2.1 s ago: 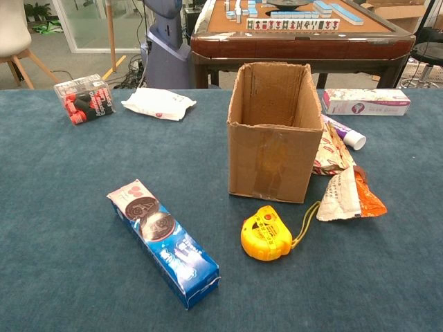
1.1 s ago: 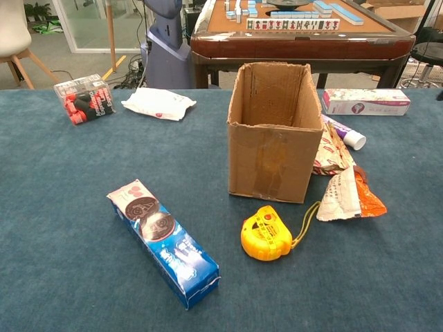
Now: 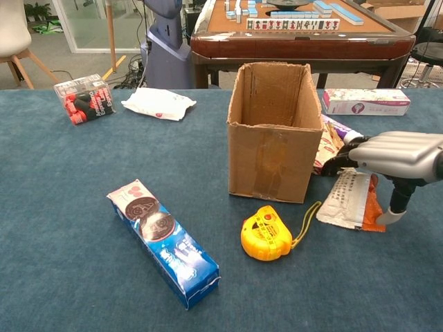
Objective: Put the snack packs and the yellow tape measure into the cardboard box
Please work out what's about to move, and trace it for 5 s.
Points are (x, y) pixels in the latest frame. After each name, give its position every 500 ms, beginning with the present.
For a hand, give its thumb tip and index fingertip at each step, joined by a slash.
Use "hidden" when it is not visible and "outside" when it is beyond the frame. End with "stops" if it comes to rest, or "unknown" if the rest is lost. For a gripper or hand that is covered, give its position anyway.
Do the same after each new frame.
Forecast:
orange and white snack pack: (352, 201) (368, 202) (387, 141) (359, 49) (298, 37) hidden hidden hidden hidden hidden hidden
five-fingered robot hand: (378, 221)/(323, 174) (375, 223)/(352, 193) (383, 163)/(359, 123) (342, 71)/(324, 27) (284, 57)/(278, 14) (261, 84)/(232, 24) (280, 102)/(221, 25) (305, 181)/(231, 132) (311, 238)/(237, 198) (312, 248)/(246, 211) (307, 250)/(247, 214)

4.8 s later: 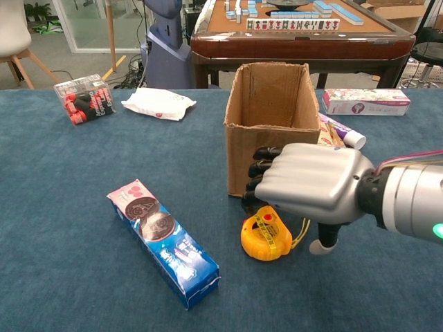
yellow tape measure: (267, 234) (267, 234) (267, 234) (271, 241) (271, 241) (262, 231) (228, 186) (231, 105) (265, 52) (279, 73) (259, 123)
five-fingered robot hand: (311, 249)/(250, 212) (299, 252)/(242, 218) (295, 258)/(240, 225) (298, 260)/(248, 228) (298, 259)/(249, 228) (290, 252)/(238, 216) (259, 214)/(203, 167) (256, 136)/(207, 80) (281, 81)/(245, 28) (294, 98)/(262, 52) (292, 106)/(257, 59)

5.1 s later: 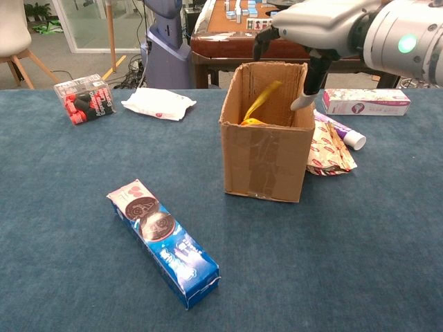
beige snack pack with red logos: (328, 149) (328, 149) (328, 149) (328, 149) (328, 149) (328, 149) (328, 149) (328, 149) (329, 149) (339, 144) (342, 143)
five-fingered robot hand: (292, 107)/(256, 59) (329, 78)/(286, 22) (418, 72)/(368, 16) (442, 119)/(400, 69) (417, 144)/(377, 102) (375, 162)/(341, 134) (353, 156)/(321, 137) (338, 152)/(315, 136) (337, 158)/(312, 143) (361, 156)/(331, 147) (369, 165)/(330, 139)

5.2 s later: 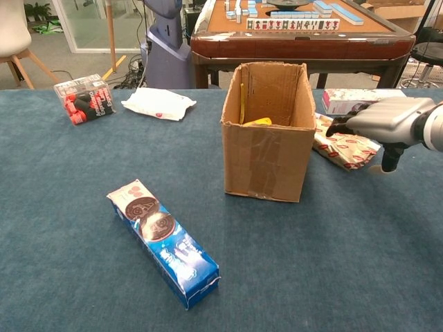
beige snack pack with red logos: (342, 142) (341, 143) (344, 142) (346, 142) (347, 142) (347, 142) (350, 141) stops
five-fingered robot hand: (370, 169)/(327, 135) (374, 188)/(327, 156) (406, 186)/(358, 156) (436, 174)/(397, 141) (429, 178)/(389, 144) (410, 189)/(364, 158) (409, 183)/(368, 154) (408, 173)/(368, 141) (392, 165)/(359, 123) (368, 158)/(350, 108) (351, 154)/(340, 107)

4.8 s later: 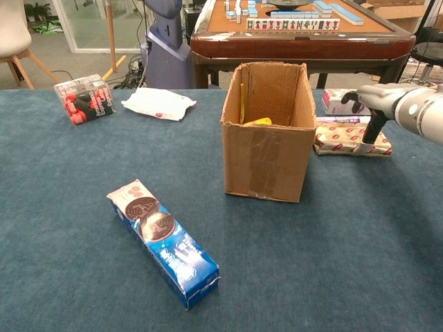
beige snack pack with red logos: (352, 140) (352, 140) (352, 140) (353, 142) (357, 141) (369, 125) (377, 67) (355, 27) (314, 40) (290, 79) (277, 110)
five-fingered robot hand: (354, 153)/(343, 102) (345, 156)/(335, 115) (339, 156)/(331, 119) (337, 150)/(330, 126) (340, 144)/(334, 125) (353, 126)/(348, 107) (360, 69)/(353, 46) (349, 33)/(331, 9) (324, 49)/(294, 27) (303, 88)/(268, 64) (306, 89)/(250, 44)

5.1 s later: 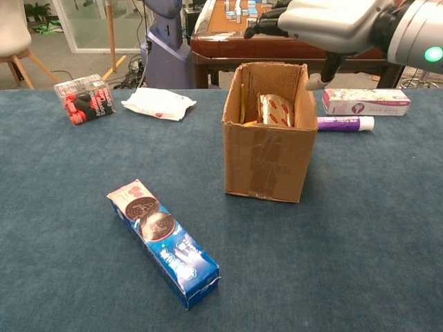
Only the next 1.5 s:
five-fingered robot hand: (307, 87)/(246, 37) (389, 64)/(346, 0) outside outside

